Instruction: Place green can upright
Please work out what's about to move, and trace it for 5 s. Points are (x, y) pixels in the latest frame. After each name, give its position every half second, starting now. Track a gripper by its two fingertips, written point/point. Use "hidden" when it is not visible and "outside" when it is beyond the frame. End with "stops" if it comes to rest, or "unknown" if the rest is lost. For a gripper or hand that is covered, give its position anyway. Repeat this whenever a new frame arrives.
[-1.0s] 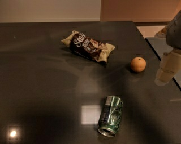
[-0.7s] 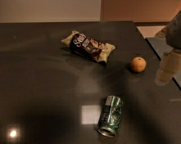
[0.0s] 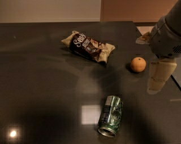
green soda can: (111, 116) (111, 116) (111, 116) (111, 116) (111, 116) (111, 116) (111, 116) (111, 116) (113, 117) (110, 109) (105, 88)
robot gripper: (136, 42)/(152, 93) (117, 52)/(143, 101) (102, 62)/(139, 107) (95, 73)/(141, 114) (91, 86)/(145, 121) (90, 98)/(146, 126) (89, 110)/(147, 131) (94, 117)/(136, 133) (97, 120)/(126, 130) (95, 110)/(121, 123) (90, 86)/(109, 104)

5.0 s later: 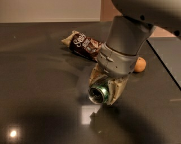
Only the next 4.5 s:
green soda can: (105, 88) (106, 86) (105, 87) (100, 89) (97, 89) (100, 89) (104, 91) (108, 92) (111, 93) (112, 94)
robot gripper: (90, 86)/(109, 104) (92, 80)/(105, 100) (93, 76)/(101, 98) (90, 77)/(97, 101) (89, 76)/(97, 101) (90, 77)/(100, 101) (93, 80)/(104, 101) (98, 81)/(107, 103) (101, 82)/(110, 104) (100, 86)/(112, 106)

